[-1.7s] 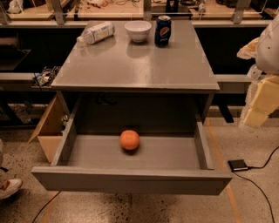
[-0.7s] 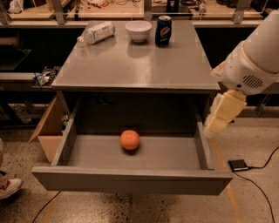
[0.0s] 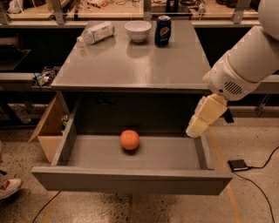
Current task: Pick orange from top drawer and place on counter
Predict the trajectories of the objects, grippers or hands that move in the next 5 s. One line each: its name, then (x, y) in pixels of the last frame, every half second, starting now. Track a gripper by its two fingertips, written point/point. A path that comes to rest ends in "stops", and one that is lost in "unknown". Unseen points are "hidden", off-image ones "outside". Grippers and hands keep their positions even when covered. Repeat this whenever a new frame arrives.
robot gripper: (190, 135)/(188, 129) (167, 148)/(167, 138) (154, 152)/(156, 139) (148, 151)/(151, 138) (139, 150)/(143, 138) (128, 152)/(132, 138) (123, 155)/(127, 139) (119, 157)/(124, 138) (116, 156)/(123, 138) (117, 152)/(123, 139) (119, 147)/(123, 134)

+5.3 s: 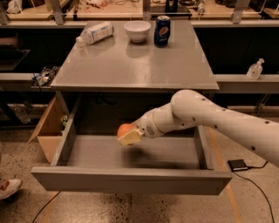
orange: (127, 134) (135, 128) (138, 122) (142, 103) (144, 80) (143, 65) (139, 57) stops
robot gripper: (120, 142)/(124, 129) (127, 137)/(131, 123) (130, 131)/(133, 116) (133, 114)/(137, 98) (135, 91)/(139, 76) (134, 75)/(138, 61) (129, 66)/(134, 53) (129, 64)/(134, 52) (129, 62)/(133, 51) stops

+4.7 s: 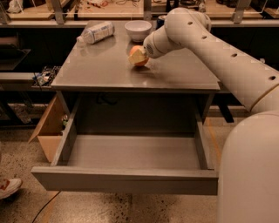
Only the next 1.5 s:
robot gripper: (130, 61)/(135, 51) (127, 62)/(134, 50) (124, 63)/(133, 49) (123, 64)/(132, 49)

